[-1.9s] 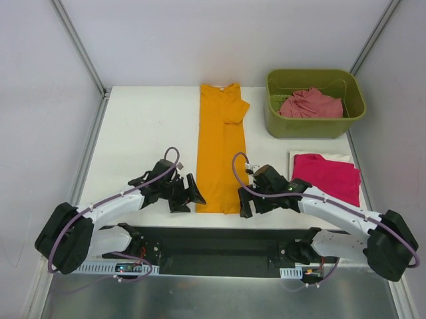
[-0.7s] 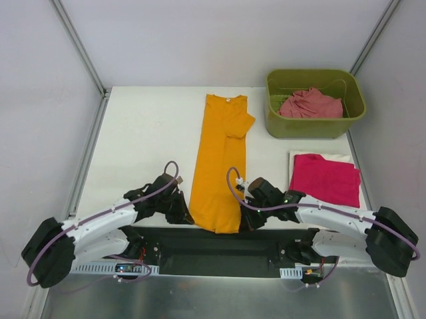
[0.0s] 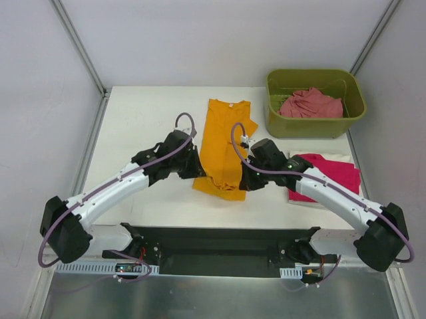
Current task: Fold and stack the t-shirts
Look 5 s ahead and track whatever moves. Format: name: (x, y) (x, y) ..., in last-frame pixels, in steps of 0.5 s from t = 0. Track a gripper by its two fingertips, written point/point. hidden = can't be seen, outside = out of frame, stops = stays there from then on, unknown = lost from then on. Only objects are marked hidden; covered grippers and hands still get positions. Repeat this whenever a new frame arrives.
orange t-shirt: (224, 150) (222, 145) (222, 144) (222, 144) (222, 144) (222, 144) (222, 144) (223, 156) (218, 179) (215, 187) (215, 187)
robot's left gripper: (204, 174)/(205, 174) (203, 143)/(203, 143) (201, 138)/(202, 138) (193, 140)/(208, 136) (180, 165)/(199, 158) (174, 179)/(193, 171) (191, 160)/(208, 153) (200, 177)/(216, 169) (188, 216)/(204, 213) (189, 201)/(208, 199) (190, 208)/(208, 206)
robot's right gripper: (240, 188)/(240, 188) (247, 161)/(247, 161) (247, 152)/(247, 152) (238, 150)/(251, 149) (224, 162)/(242, 158) (212, 135)/(231, 132) (215, 161)/(233, 159) (217, 171)/(235, 170) (218, 209)/(237, 202) (218, 150)/(237, 144) (225, 156)/(237, 153)

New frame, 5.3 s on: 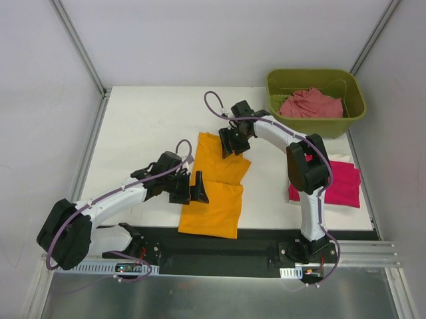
orange t-shirt: (215, 187) (215, 187) (215, 187) (215, 187) (214, 187) (213, 183) (212, 181) stops
robot's left gripper: (189, 202)/(208, 200) (192, 134)/(211, 130) (195, 131)/(213, 129) (198, 134)/(207, 134) (202, 134)/(203, 134) (197, 132)/(198, 132) (196, 133)/(197, 132) (187, 126)/(205, 123) (187, 130)/(207, 126) (220, 148)/(237, 145) (216, 141)/(232, 137)
robot's right gripper: (224, 158)/(234, 155) (227, 159)/(234, 157) (226, 150)/(230, 149) (230, 152)/(234, 151) (226, 152)/(226, 152) (219, 140)/(219, 140) (215, 138)/(216, 138) (216, 134)/(230, 131) (225, 170)/(241, 159) (240, 180)/(259, 170) (242, 182)/(261, 173)

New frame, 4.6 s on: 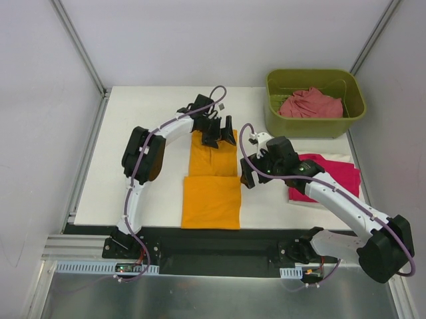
orange t-shirt: (212, 181) (212, 177) (212, 177) (212, 177) (212, 177) (211, 182) (209, 194) (208, 193) (208, 185) stops
robot's left gripper: (219, 146)/(235, 143) (218, 141)/(233, 136) (208, 116)/(226, 115) (164, 175)/(185, 171) (139, 185)/(159, 173) (137, 186)/(157, 172) (137, 186)/(157, 172) (141, 185)/(161, 172) (147, 183)/(166, 170) (150, 181)/(169, 169) (175, 172)/(193, 163)
robot's right gripper: (241, 180)/(260, 170) (242, 183)/(260, 173) (243, 185)/(261, 175) (220, 227)/(226, 206) (213, 226)/(213, 216) (211, 217)/(211, 215) (204, 234)/(204, 234) (212, 201)/(212, 201) (211, 167)/(211, 166) (211, 156)/(220, 147) (215, 159)/(229, 151)

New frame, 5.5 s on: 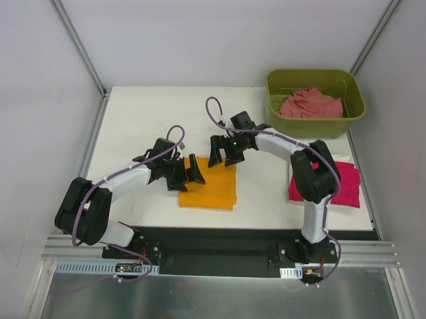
orange t-shirt: (208, 182) (208, 182) (208, 182) (209, 182) (209, 182) (207, 182) (231, 180) (270, 176) (297, 168) (306, 166) (315, 176)
robot's left gripper: (187, 188)/(205, 182) (186, 186)/(204, 180) (151, 158)/(173, 149) (152, 169)/(173, 160) (154, 172)/(175, 164) (154, 176)/(175, 167) stops
robot's right gripper: (209, 166)/(225, 165) (214, 157)/(231, 154) (238, 136)/(259, 137) (223, 176)/(245, 176) (223, 185)/(237, 185) (221, 183)/(221, 183) (253, 176)/(254, 176) (283, 166)/(283, 166) (309, 159)/(309, 159) (318, 154)/(318, 154) (331, 166)/(331, 166)

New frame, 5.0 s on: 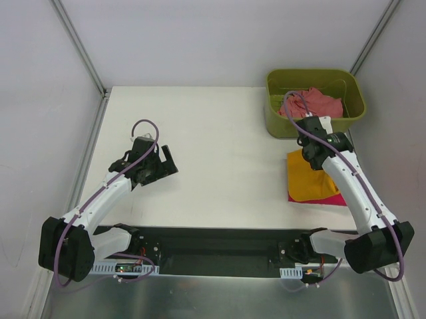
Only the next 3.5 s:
orange t-shirt: (315, 175) (318, 177) (319, 177) (321, 178) (324, 179) stops
robot's left gripper: (155, 178)/(177, 170) (155, 180)/(176, 171) (155, 180)/(176, 171) (157, 179)/(177, 171) (158, 179)/(178, 170) (158, 178)/(178, 170) (158, 175)/(178, 166) (152, 161)/(173, 152)
robot's right gripper: (330, 166)/(331, 166) (338, 174)/(342, 174) (331, 171)/(358, 174) (310, 166)/(335, 178) (322, 183)/(342, 199) (321, 171)/(341, 187) (302, 161)/(323, 169) (269, 165)/(290, 167)

